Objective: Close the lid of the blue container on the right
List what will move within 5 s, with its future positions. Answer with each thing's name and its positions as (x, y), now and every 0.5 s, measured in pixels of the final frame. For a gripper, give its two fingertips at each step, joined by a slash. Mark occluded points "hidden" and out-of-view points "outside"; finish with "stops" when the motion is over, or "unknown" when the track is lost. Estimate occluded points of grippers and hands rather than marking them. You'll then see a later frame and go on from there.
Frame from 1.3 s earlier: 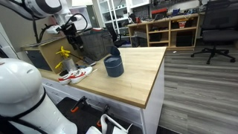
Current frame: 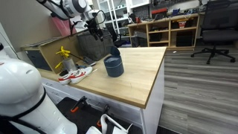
blue container lid: (115, 52) (115, 52) (115, 52) (115, 52) (115, 54) (115, 51) (114, 51) (114, 51) (113, 52) (113, 54) (113, 57)
gripper: (102, 41)/(97, 40) (107, 40)/(105, 40) (109, 42)/(109, 42) (112, 49)/(112, 49) (109, 50)/(109, 50) (111, 53)/(110, 53) (108, 51)/(108, 51) (106, 38)/(106, 38) (112, 40)/(112, 40) (114, 52)/(114, 52) (113, 57)/(113, 57)

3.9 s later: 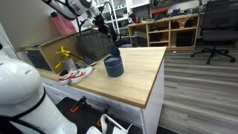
blue container lid: (113, 51) (113, 54) (113, 56) (112, 58) stops
gripper: (110, 38)/(110, 38) (114, 49)/(114, 49) (113, 57)/(112, 57) (113, 59)/(113, 59) (113, 59)/(113, 59) (112, 59)/(112, 59) (111, 59)/(111, 59) (112, 60)/(111, 60) (111, 58)/(111, 58) (108, 52)/(108, 52) (102, 46)/(102, 46)

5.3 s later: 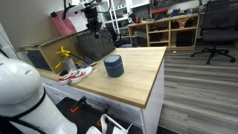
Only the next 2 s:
gripper: (98, 38)/(97, 38) (92, 27)/(92, 27) (91, 19)/(88, 20) (91, 15)/(82, 17) (86, 12)/(75, 15)

